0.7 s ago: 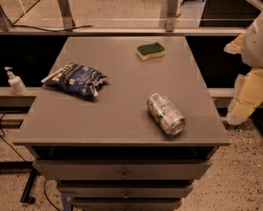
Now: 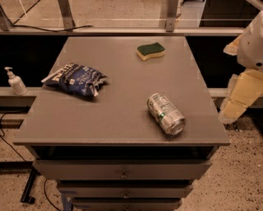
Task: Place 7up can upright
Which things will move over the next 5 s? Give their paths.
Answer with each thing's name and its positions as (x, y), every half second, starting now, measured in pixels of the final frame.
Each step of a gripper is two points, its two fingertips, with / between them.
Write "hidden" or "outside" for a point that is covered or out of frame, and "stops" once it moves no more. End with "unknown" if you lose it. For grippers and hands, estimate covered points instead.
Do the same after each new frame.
silver 7up can: (166, 114) (166, 114) (166, 114) (166, 114) (166, 114) (166, 114) (168, 110) (171, 101) (176, 85) (181, 72) (181, 71)
robot gripper with yellow fingers: (223, 120)/(225, 50) (188, 115)/(203, 52) (152, 110)/(181, 54) (141, 110)/(184, 66) (140, 117)/(187, 82) (142, 124)/(184, 98) (150, 119)/(178, 102) (158, 110)/(176, 100) (163, 93)/(178, 81) (167, 77)/(179, 65) (168, 75)/(177, 64)

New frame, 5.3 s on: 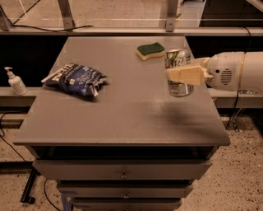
silver 7up can: (179, 72) (179, 71) (177, 71) (177, 78) (177, 85) (178, 92) (180, 101) (181, 103) stops
robot gripper with yellow fingers: (167, 74)/(175, 64) (168, 75)/(175, 63) (166, 79)/(174, 63) (167, 86)/(175, 70) (167, 93)/(175, 77) (168, 101)/(177, 84) (171, 111)/(179, 92) (172, 113)/(180, 94) (172, 114)/(180, 95) (177, 122)/(184, 90) (193, 135)/(195, 74)

